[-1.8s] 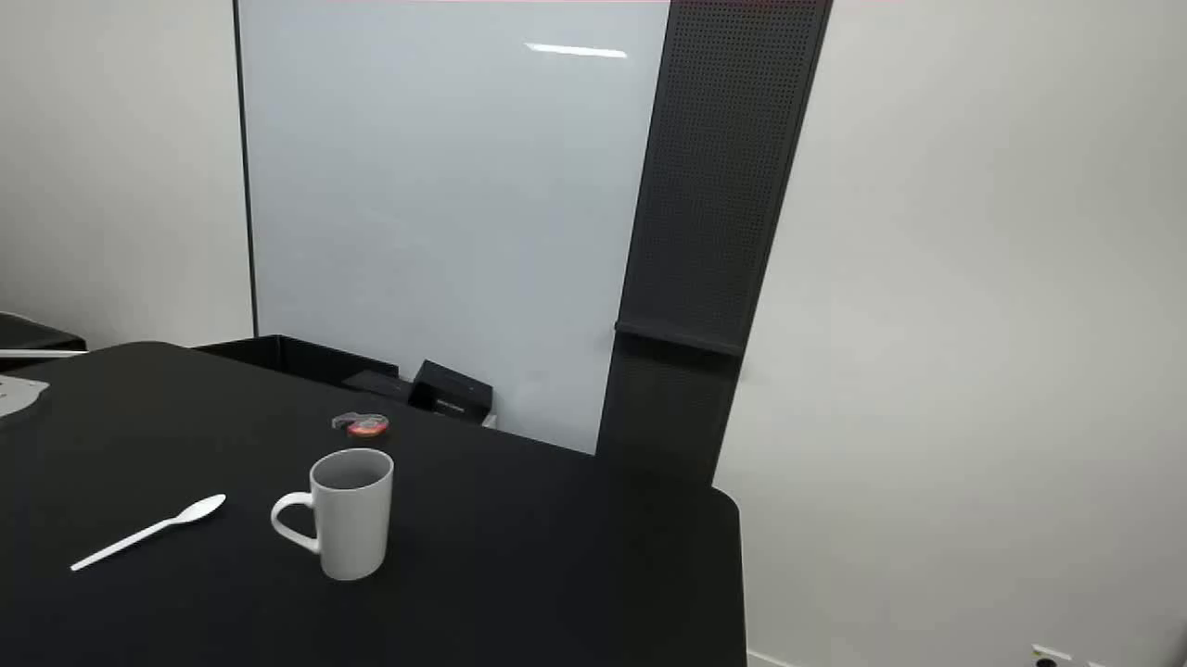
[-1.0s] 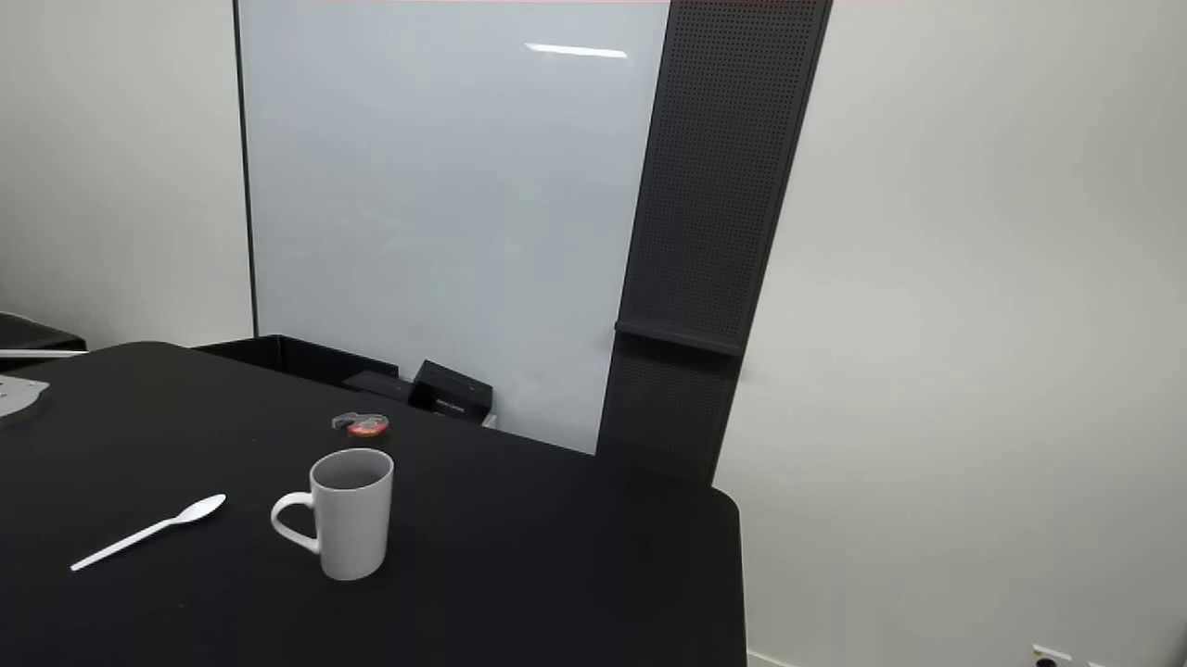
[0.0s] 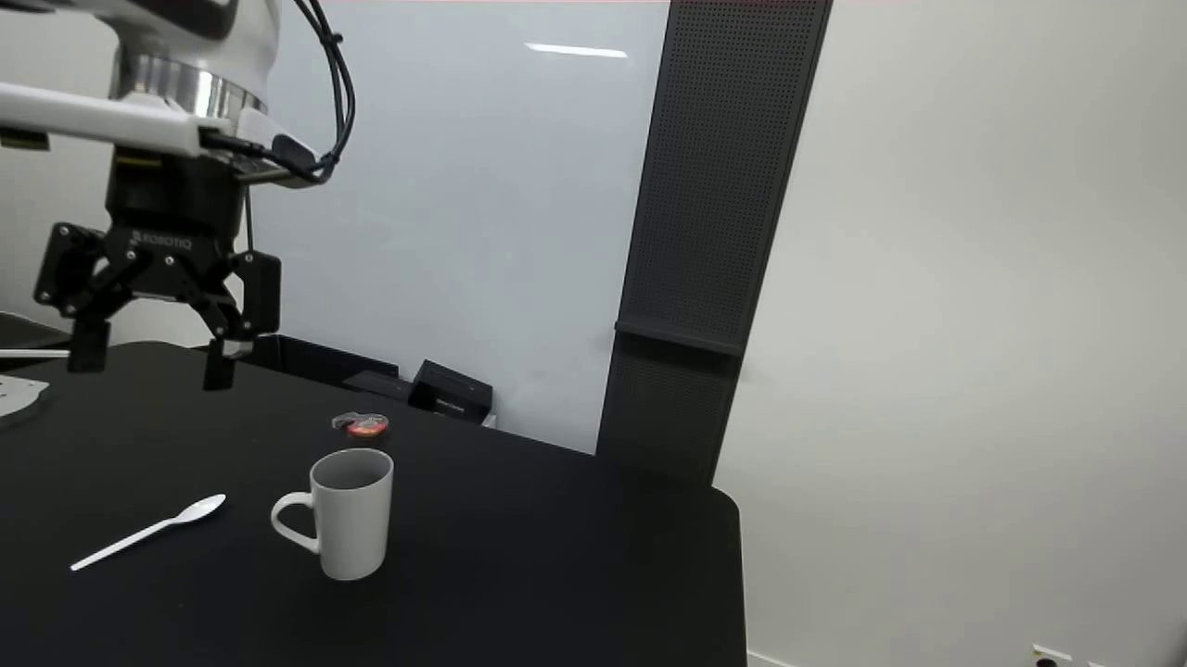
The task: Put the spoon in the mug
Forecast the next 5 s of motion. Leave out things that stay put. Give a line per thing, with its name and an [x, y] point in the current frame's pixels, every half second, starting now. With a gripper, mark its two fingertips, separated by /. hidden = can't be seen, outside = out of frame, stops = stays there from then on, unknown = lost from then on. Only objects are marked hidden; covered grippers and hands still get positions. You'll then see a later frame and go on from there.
gripper: [214, 388]/[94, 373] [228, 427]/[154, 408] [212, 442]/[152, 426] [206, 452]/[156, 441] [193, 473]/[153, 461] [175, 488]/[144, 467] [170, 494]/[141, 469] [169, 495]/[140, 470] [185, 490]/[156, 465] [207, 492]/[176, 464] [201, 504]/[173, 476]

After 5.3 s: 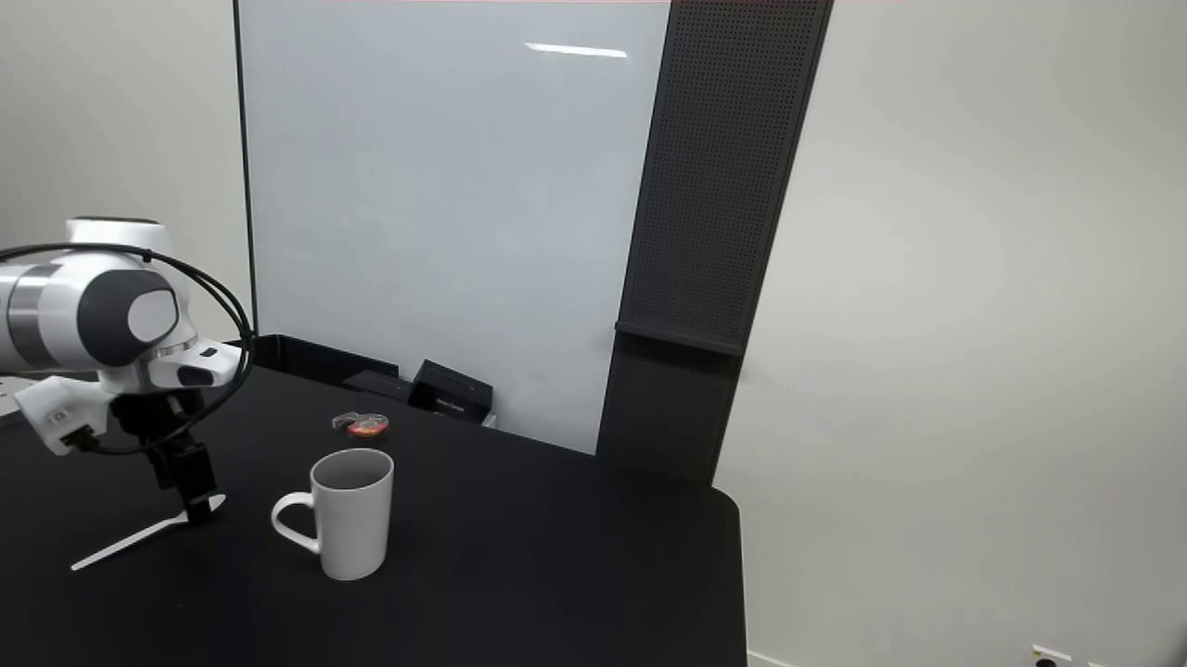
white plastic spoon: [156, 528] [156, 528] [157, 527] [159, 526] [198, 498] [249, 457] [288, 413] [334, 380] [362, 389] [381, 406] [375, 425]
gripper: [199, 514]/[172, 485] [197, 530]/[172, 500] [197, 527]/[181, 508] [199, 520]/[190, 509] [235, 493]/[226, 483] [284, 450]/[274, 443] [320, 407]/[312, 403] [363, 366]/[356, 364] [390, 365]/[384, 364] [406, 390]/[399, 387] [395, 409]/[388, 402]

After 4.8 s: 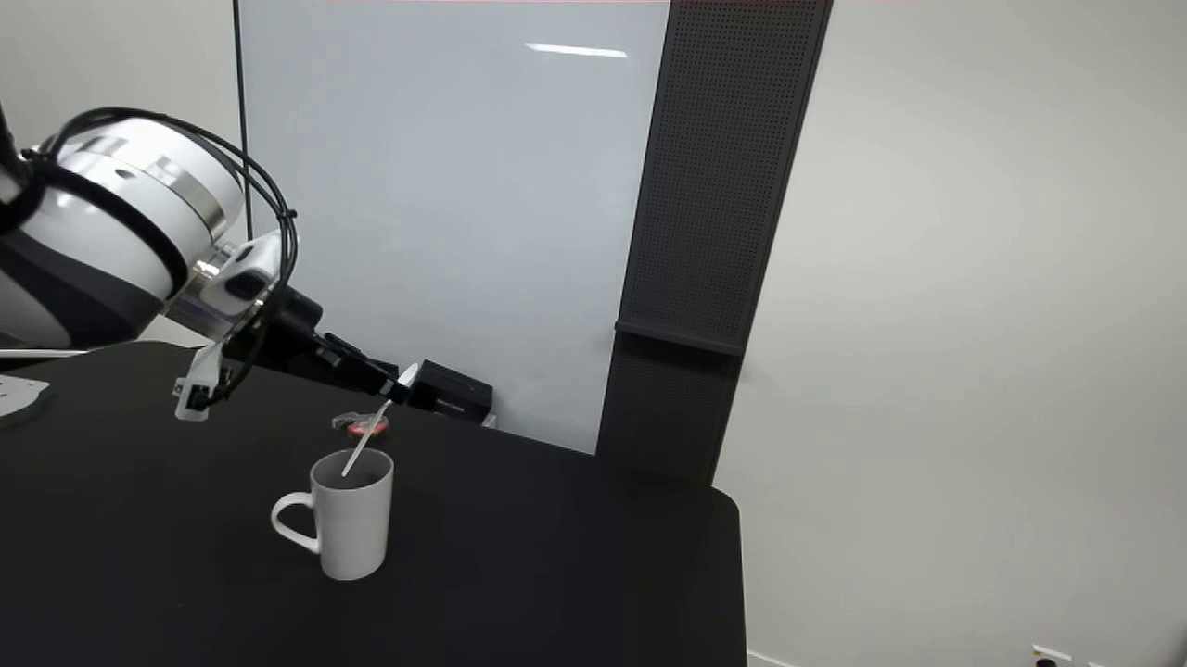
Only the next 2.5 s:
white plastic spoon: [382, 411] [364, 447] [339, 508] stops
gripper: [403, 397]/[396, 391] [387, 431]/[380, 422] [368, 427]/[353, 406] [277, 406]/[254, 392] [180, 435]/[132, 426] [100, 468]/[6, 464]

